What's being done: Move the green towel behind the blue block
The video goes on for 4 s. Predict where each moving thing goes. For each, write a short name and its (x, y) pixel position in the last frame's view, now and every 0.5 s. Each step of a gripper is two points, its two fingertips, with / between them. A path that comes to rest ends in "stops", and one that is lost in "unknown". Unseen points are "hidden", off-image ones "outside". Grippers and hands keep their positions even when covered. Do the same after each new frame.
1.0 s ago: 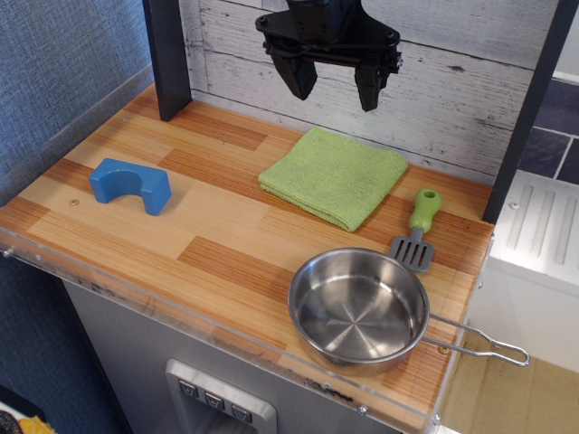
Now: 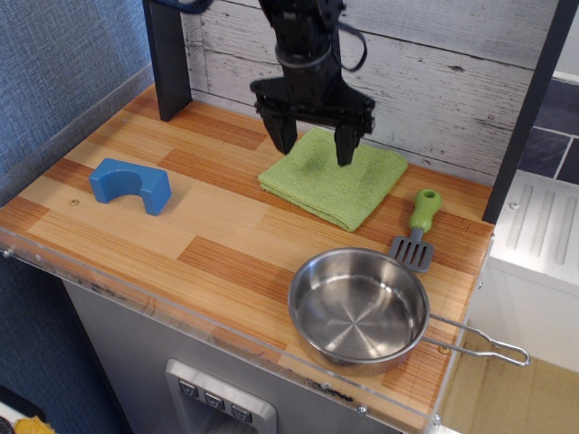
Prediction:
green towel: (334, 176) (334, 176) (334, 176) (279, 165) (234, 146) (208, 133) (204, 136) stops
black gripper: (285, 154)/(344, 165) (290, 173)/(345, 187) (292, 186)/(346, 201) (239, 176)/(292, 188) (194, 159)/(247, 168) (170, 144)/(222, 149) (164, 134)/(218, 135) (148, 83)/(208, 83) (141, 49)/(204, 48)

